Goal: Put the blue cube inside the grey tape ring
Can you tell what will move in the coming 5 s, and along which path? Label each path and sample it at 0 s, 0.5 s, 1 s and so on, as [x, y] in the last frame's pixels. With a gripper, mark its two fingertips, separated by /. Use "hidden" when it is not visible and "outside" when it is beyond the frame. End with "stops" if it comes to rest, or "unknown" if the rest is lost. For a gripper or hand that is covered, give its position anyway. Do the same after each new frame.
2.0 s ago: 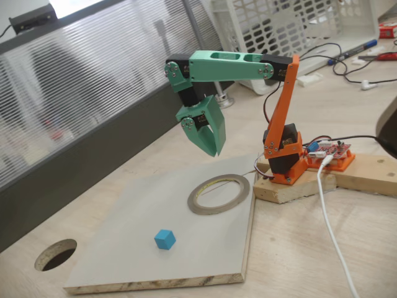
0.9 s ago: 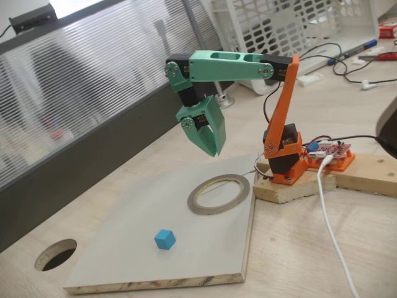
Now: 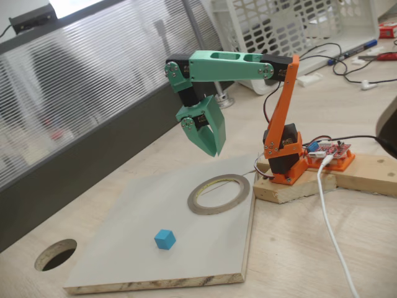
gripper: [228, 160]/[230, 157] [231, 169]/[231, 166] [246, 180]/[243, 178] [184, 229]/[184, 226] [177, 235]/[177, 231] [177, 235]/[177, 232] [177, 235]/[177, 232] [188, 219]/[182, 193] [188, 207]/[179, 172] stops

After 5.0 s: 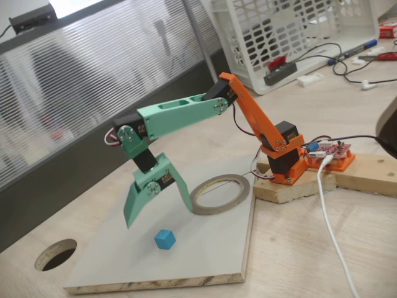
blue cube: [165, 239] [165, 239] [165, 239] [157, 243] [158, 242] [161, 240] [140, 197] [138, 183] [159, 160] [218, 173] [219, 183]
gripper: [189, 209]/[180, 173] [197, 233]/[183, 193] [197, 236]/[184, 196] [178, 258]/[174, 237] [177, 261]/[175, 245] [176, 262]/[175, 254] [146, 224]/[146, 219] [143, 206]/[145, 200] [164, 178]/[169, 172] [227, 190]/[231, 184] [225, 199]/[229, 193]

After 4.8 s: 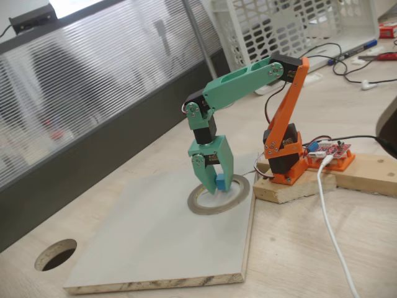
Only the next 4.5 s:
gripper: [226, 199]/[229, 193] [226, 200]/[229, 194] [226, 204]/[229, 198] [226, 204]/[229, 198] [226, 204]/[229, 198] [234, 195]/[244, 168] [224, 177]/[236, 148] [232, 157]/[243, 128] [236, 162]/[244, 142] [227, 160]/[228, 159]

